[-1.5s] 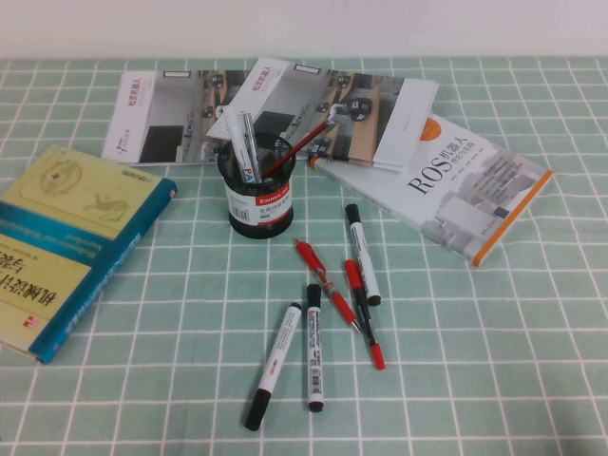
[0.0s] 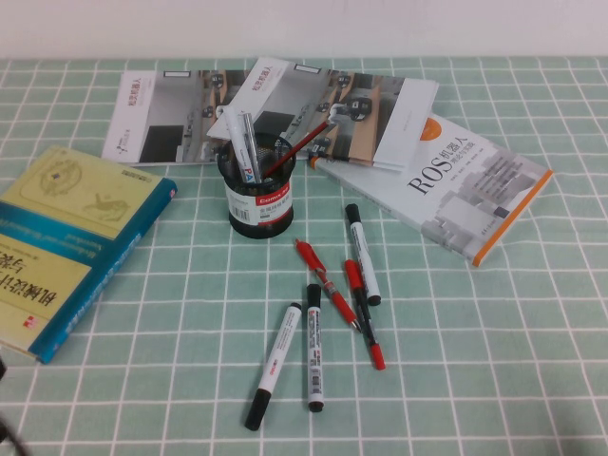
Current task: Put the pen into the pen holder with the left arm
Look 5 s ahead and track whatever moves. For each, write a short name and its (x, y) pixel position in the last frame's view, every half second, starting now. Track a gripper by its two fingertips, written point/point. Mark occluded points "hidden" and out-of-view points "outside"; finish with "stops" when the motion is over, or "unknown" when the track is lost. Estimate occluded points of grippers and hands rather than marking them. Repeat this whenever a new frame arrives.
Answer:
white marker with black cap: (274, 367) (274, 367) (274, 367) (274, 367) (274, 367) (280, 370) (334, 144) (247, 82) (266, 122) hidden (258, 164)
white marker with barcode label: (314, 348) (314, 348) (314, 348) (314, 348) (314, 348) (333, 361) stops
red pencil: (283, 160) (283, 160) (283, 160) (283, 160) (283, 160) (283, 160) (283, 160) (283, 160) (283, 160) (282, 155) (278, 147)
robot's left gripper: outside (131, 290)/(131, 290) (273, 344)/(273, 344) (259, 338)/(289, 349) (259, 358)/(284, 369) (279, 363)/(288, 369) (320, 165)/(331, 171) (247, 85)/(259, 88) (266, 118)/(276, 120) (248, 123)/(280, 131) (230, 89)/(238, 91)

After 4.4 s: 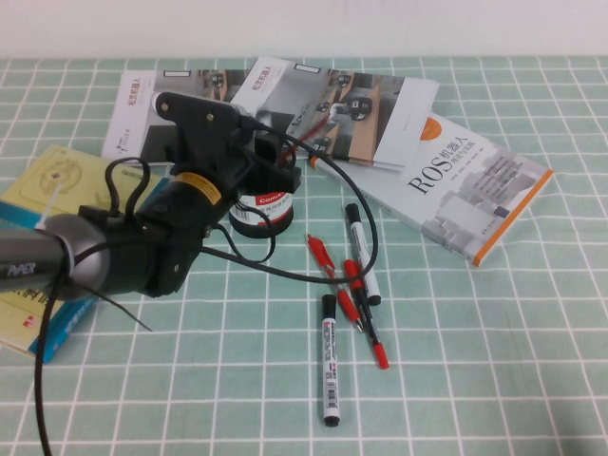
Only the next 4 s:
robot's left gripper: (255, 125)/(281, 131) (235, 105)/(257, 110) (145, 121)/(146, 121) (107, 264)/(107, 264) outside outside outside stops

